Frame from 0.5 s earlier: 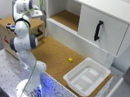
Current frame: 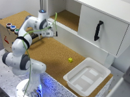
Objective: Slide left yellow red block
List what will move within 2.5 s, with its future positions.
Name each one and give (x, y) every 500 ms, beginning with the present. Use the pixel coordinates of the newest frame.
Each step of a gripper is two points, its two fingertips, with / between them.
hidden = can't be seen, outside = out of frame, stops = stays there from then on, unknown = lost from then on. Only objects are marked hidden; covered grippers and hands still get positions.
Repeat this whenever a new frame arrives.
gripper: (49, 36)/(41, 36) (60, 48)/(52, 46) (67, 58)/(60, 55) (74, 62)/(67, 59) (78, 61)/(71, 59) (77, 60)/(73, 58)

